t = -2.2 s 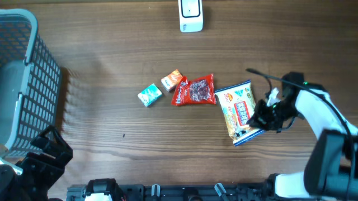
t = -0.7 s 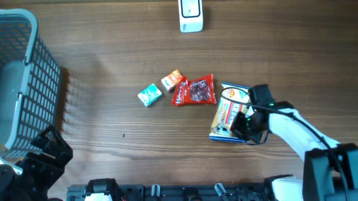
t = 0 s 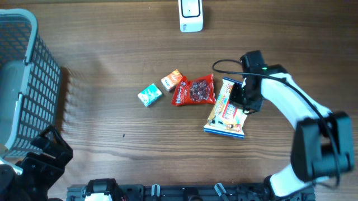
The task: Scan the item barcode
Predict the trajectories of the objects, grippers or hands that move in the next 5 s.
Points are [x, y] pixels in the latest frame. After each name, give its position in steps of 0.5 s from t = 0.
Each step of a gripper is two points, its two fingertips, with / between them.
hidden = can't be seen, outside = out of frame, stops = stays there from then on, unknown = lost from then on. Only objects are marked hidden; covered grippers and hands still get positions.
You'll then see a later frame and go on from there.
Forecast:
pale yellow snack bag with blue edges: [230, 108] [228, 94] [225, 96] [230, 90] [232, 87] [223, 97] [223, 97] [223, 97] [226, 94] [198, 91] [188, 100]
red candy bag: [195, 91] [189, 88] [189, 88] [187, 89] [185, 88] [182, 87] stops
small orange packet: [172, 80] [169, 78] [169, 78] [168, 78] [166, 76] [163, 74] stops
robot's left gripper: [23, 160]/[53, 129] [23, 160]/[53, 129] [23, 160]/[53, 129] [23, 160]/[53, 129] [23, 160]/[53, 129] [23, 160]/[53, 129] [99, 121]/[121, 103] [196, 117]/[211, 107] [207, 115]/[216, 109] [199, 96]/[199, 96] [197, 78]/[197, 78]
robot's right gripper: [235, 106]/[236, 106] [228, 60]/[242, 64] [223, 107]/[235, 111] [253, 85]/[253, 85] [219, 103]/[229, 98] [252, 52]/[284, 59] [270, 48]/[297, 62] [268, 49]/[294, 64] [267, 53]/[293, 66] stops

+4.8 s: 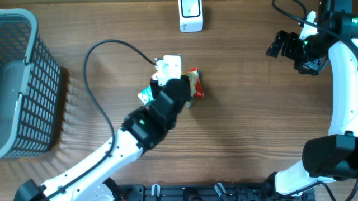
pale yellow snack bag with blue edges: [182, 89] [198, 116] [205, 129] [204, 130] [206, 132] [204, 133] [205, 134] [190, 123] [166, 106] [168, 108] [169, 109]
red candy bag: [182, 86] [181, 82] [181, 82] [181, 82] [181, 82] [181, 82] [181, 82] [177, 75] [169, 65] stops
small orange packet: [162, 74] [160, 71] [160, 71] [160, 71] [160, 71] [160, 71] [160, 71] [156, 67] [149, 61] stops
small teal packet: [149, 95] [149, 95] [149, 95] [149, 95] [149, 95] [149, 95] hidden [145, 89] [138, 80] stops
robot's left gripper: [175, 66]/[175, 66] [228, 117]/[230, 118] [144, 97]/[173, 90] [125, 112]/[148, 95] [120, 118]/[141, 98] [120, 118]/[140, 97] [194, 114]/[194, 114] [178, 107]/[178, 107] [152, 94]/[152, 94] [138, 101]/[138, 101] [133, 104]/[133, 104]
robot's right gripper: [267, 53]/[293, 66] [267, 55]/[293, 68] [242, 75]/[243, 75] [206, 142]/[206, 142] [206, 133]/[206, 133] [209, 116]/[209, 116] [215, 110]/[215, 110] [221, 117]/[221, 117] [165, 105]/[166, 105] [174, 125]/[174, 125] [177, 115]/[177, 115]

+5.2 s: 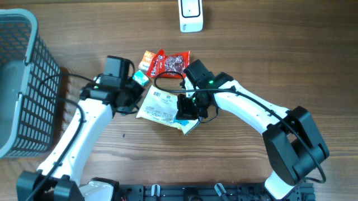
pale yellow snack bag with blue edges: [169, 109] [170, 109] [169, 109] [162, 110] [157, 115] [156, 118] [158, 118] [160, 117] [177, 110] [221, 28] hidden
robot's left gripper: [138, 97]/[138, 97] [156, 112]/[156, 112] [149, 111]/[149, 111] [122, 112]/[142, 93] [104, 129]/[123, 105] [129, 127]/[146, 108] [147, 109]/[163, 94] [147, 110]/[161, 94] [146, 111]/[160, 95] [130, 109]/[148, 91] [130, 109]/[148, 91]
robot's right gripper: [177, 118]/[177, 118] [174, 118]/[174, 118] [219, 115]/[219, 115] [168, 88]/[186, 83] [168, 118]/[177, 118] [165, 108]/[179, 107] [167, 116]/[182, 117] [162, 121]/[171, 124] [178, 119]/[179, 120] [234, 49]/[235, 50] outside

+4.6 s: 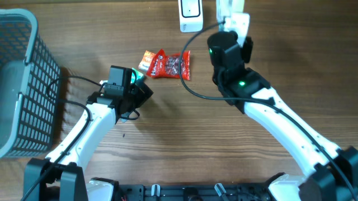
pale yellow snack bag with blue edges: [230, 8] hidden [305, 6] [334, 39] [349, 59] stops
red candy bag: [169, 65] [169, 65] [169, 65] [169, 65] [169, 65] [169, 66] [174, 73] [185, 91] [193, 89] [193, 86] [191, 83]
robot's right gripper: [236, 27]/[236, 27] outside outside [354, 63]/outside [291, 20]/[310, 29] [158, 52]/[175, 45] [173, 69]/[181, 67] [182, 77]/[188, 75] [189, 90]/[190, 89] [184, 76]/[186, 76] [186, 61]/[197, 59]

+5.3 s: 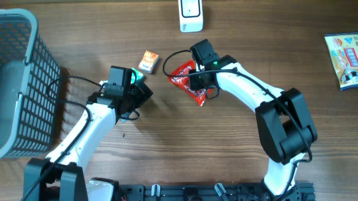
red candy bag: [191, 82] [204, 92] [208, 92] [213, 91] [218, 90] [214, 86] [211, 83] [211, 83] [211, 83] [212, 84] [214, 85]
robot's left gripper: [130, 109]/[148, 91] [130, 109]/[148, 91] [129, 109]/[148, 91] [130, 109]/[148, 91] [129, 110]/[147, 92] [129, 110]/[147, 92] [129, 110]/[147, 92] [154, 107]/[173, 92] [193, 93]/[209, 82] [208, 98]/[208, 98] [206, 97]/[222, 85]
robot's right gripper: [193, 83]/[200, 82] [191, 80]/[210, 79] [205, 70]/[231, 68] [183, 103]/[204, 93] [205, 93]/[210, 91] [210, 78]/[210, 78] [200, 79]/[225, 80] [197, 80]/[221, 82] [238, 71]/[258, 84] [221, 76]/[243, 85] [236, 82]/[237, 83]

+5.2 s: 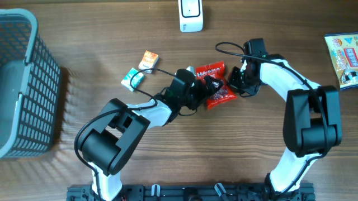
red candy bag: [215, 85] [212, 86] [199, 93] [195, 94] [195, 96] [201, 100] [197, 102] [166, 101] [155, 103] [175, 108] [195, 114]
robot's left gripper: [206, 97]/[221, 85] [204, 95]/[209, 90] [190, 99]/[190, 99] [163, 96]/[181, 89] [185, 97]/[197, 86] [193, 112]/[205, 98] [199, 109]/[199, 109] [137, 98]/[138, 98] [156, 113]/[167, 115] [183, 104]/[202, 104] [90, 107]/[110, 82]
robot's right gripper: [230, 88]/[230, 88] [222, 92]/[222, 92] [235, 98]/[235, 98] [231, 93]/[234, 94] [226, 89]/[226, 89] [209, 100]/[210, 100] [218, 101]/[218, 101] [227, 97]/[228, 97] [261, 89]/[262, 89] [249, 87]/[249, 87] [181, 116]/[208, 105]

